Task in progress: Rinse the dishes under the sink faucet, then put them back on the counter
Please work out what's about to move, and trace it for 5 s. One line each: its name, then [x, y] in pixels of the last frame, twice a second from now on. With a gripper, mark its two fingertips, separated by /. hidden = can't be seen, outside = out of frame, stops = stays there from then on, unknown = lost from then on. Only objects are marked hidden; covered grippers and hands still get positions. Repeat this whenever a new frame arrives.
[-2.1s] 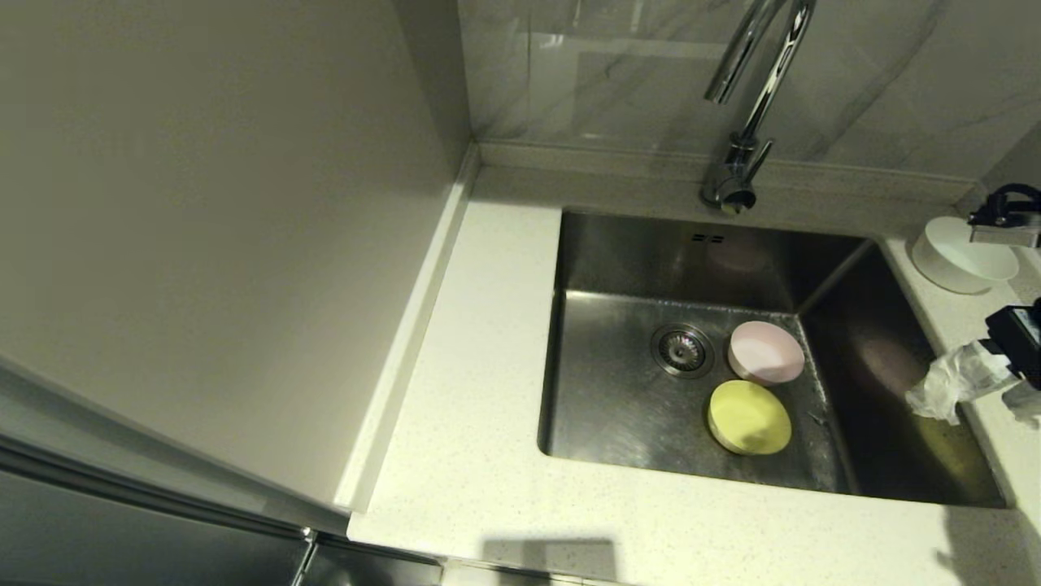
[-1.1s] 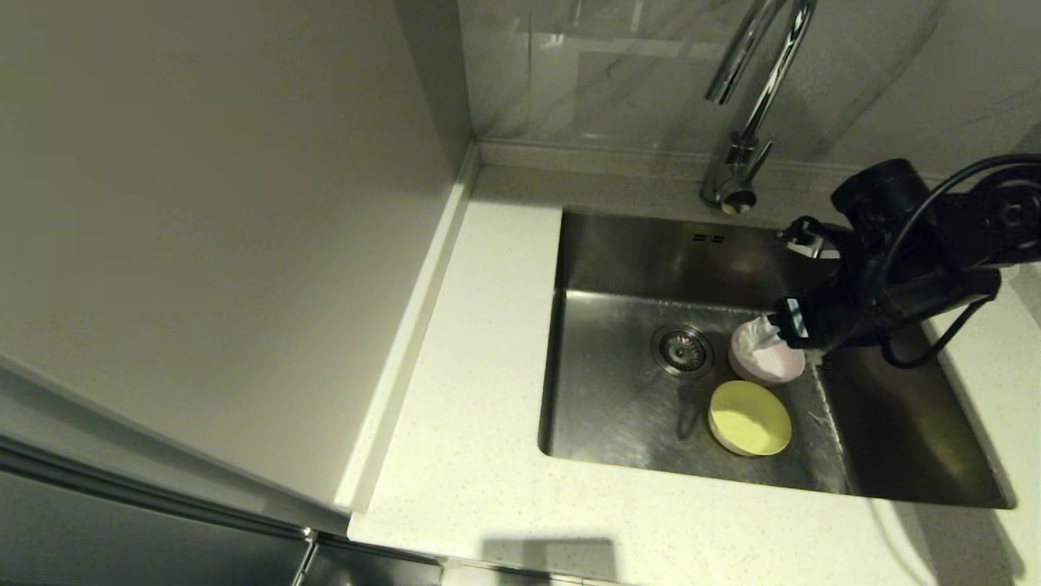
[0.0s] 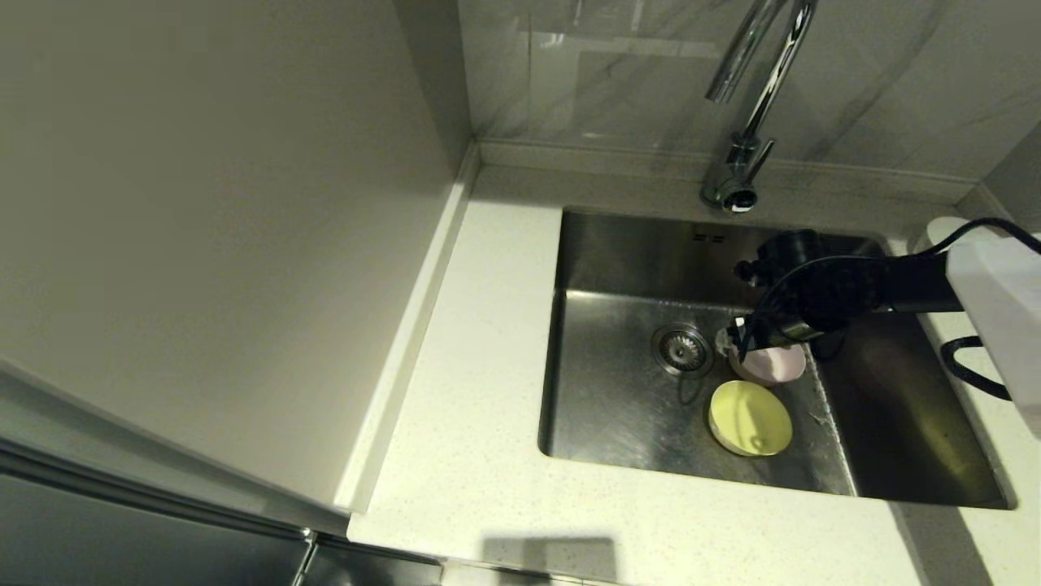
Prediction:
pink bowl: [766, 352] [766, 352] [775, 356] [785, 359] [795, 348] [777, 324] [765, 224] [752, 124] [808, 209] [872, 303] [968, 329]
robot's right gripper: [725, 346]/[781, 338] [721, 354]/[776, 345] [729, 359]/[765, 352] [748, 364]/[750, 364] [762, 349]/[763, 348] [755, 312]/[757, 312] [776, 119]/[776, 121] [779, 70]/[778, 72] [792, 101]/[791, 103] [874, 264]/[875, 266] [1013, 384]/[1015, 383]

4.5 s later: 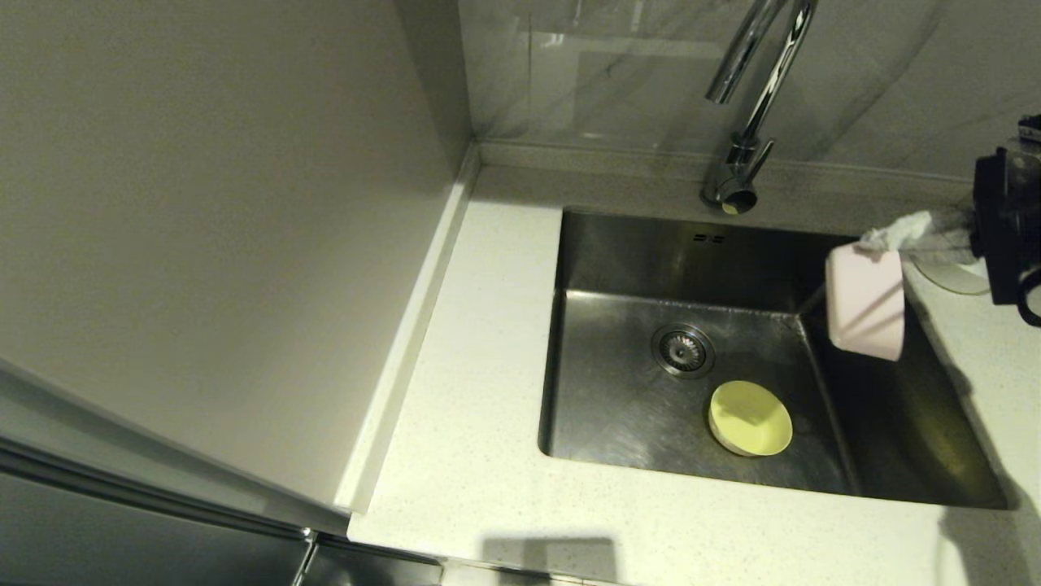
pink bowl: [865, 301] [962, 328] [1019, 342] [1016, 338] [1013, 336] [1012, 339] [1012, 339] [1012, 339] [1012, 339] [1012, 339] hidden
robot's right gripper: [863, 250]/[864, 252] [1014, 387]/[1015, 387] [993, 350]/[995, 349] [984, 346]/[986, 345] [982, 344]/[987, 343] [967, 320]/[1022, 310] [910, 292]/[965, 275] [767, 336]/[828, 320] [706, 354]/[769, 347] [702, 384]/[766, 382] [695, 398]/[755, 397]

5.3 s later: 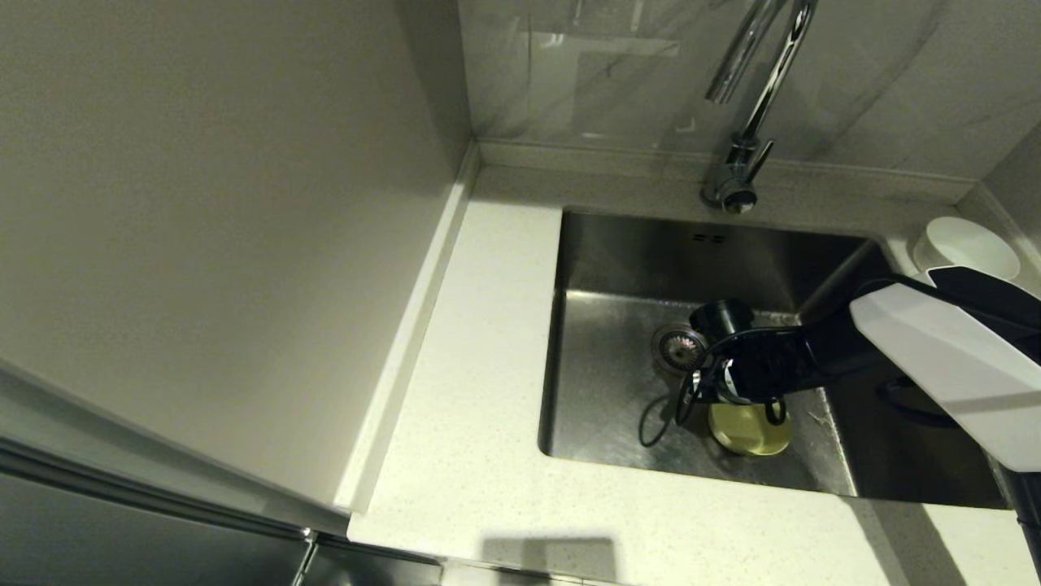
yellow bowl: [750, 418] [746, 412] [769, 394] [773, 366] [706, 330] [717, 284] [728, 237] [795, 255] [900, 317] [1004, 378] [1039, 411]
robot's right gripper: [695, 391]/[754, 390] [706, 394]/[752, 393] [730, 388]/[732, 388] [737, 363]/[740, 363] [681, 299]/[683, 300] [660, 168]/[660, 172] [688, 118]/[688, 122] [723, 282]/[723, 285] [899, 378]/[902, 378] [1008, 408]/[1011, 407] [1028, 434]/[1031, 433]

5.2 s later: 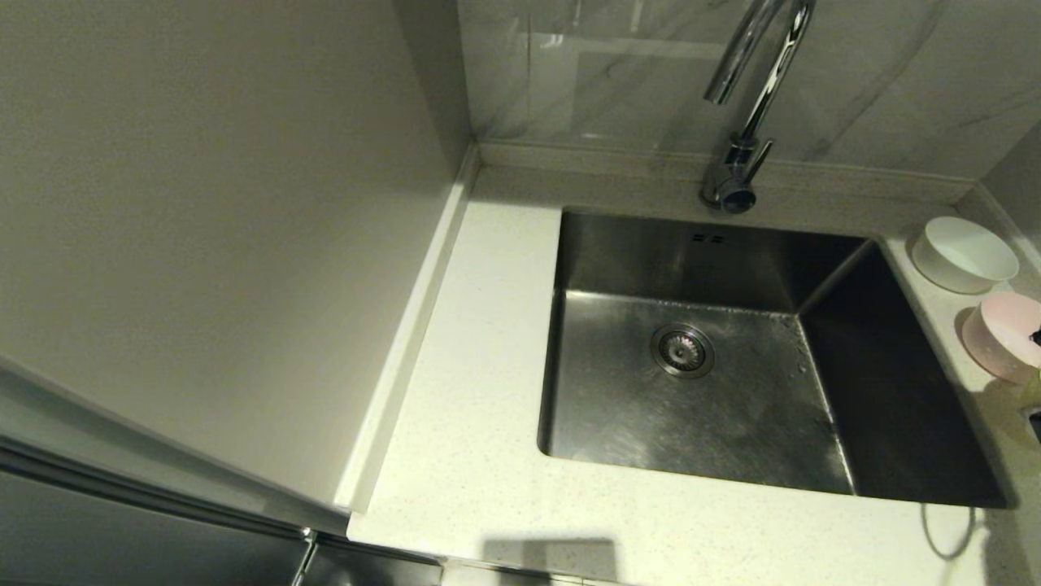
robot's right gripper: [1029, 423]/[1032, 422] [1039, 434]/outside [1039, 436]/outside [1013, 427]/outside [1018, 354]/outside outside [1005, 256]/[1007, 256] [1039, 291]/outside outside outside outside

